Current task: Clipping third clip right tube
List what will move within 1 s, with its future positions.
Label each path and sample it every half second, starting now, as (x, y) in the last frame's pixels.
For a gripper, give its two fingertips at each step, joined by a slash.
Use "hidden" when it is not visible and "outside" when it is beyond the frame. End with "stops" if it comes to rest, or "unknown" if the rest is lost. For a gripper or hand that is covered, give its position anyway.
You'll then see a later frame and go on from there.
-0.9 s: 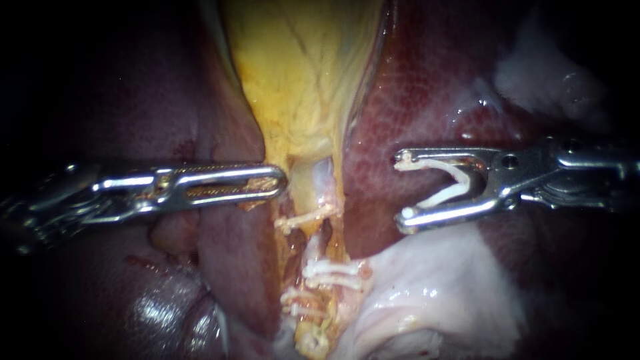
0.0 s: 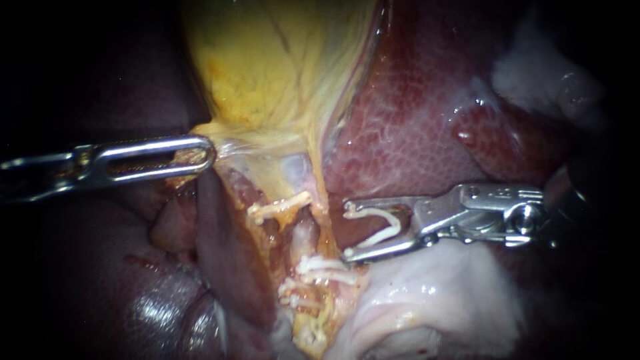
white surgical clip: (371, 230) (325, 239) (313, 264)
left gripper: (214, 152)/(211, 157) (214, 152)/(211, 157) (226, 140)/(222, 145)
right gripper: (344, 205)/(342, 257) (301, 218)/(298, 266) (285, 245)/(289, 294)

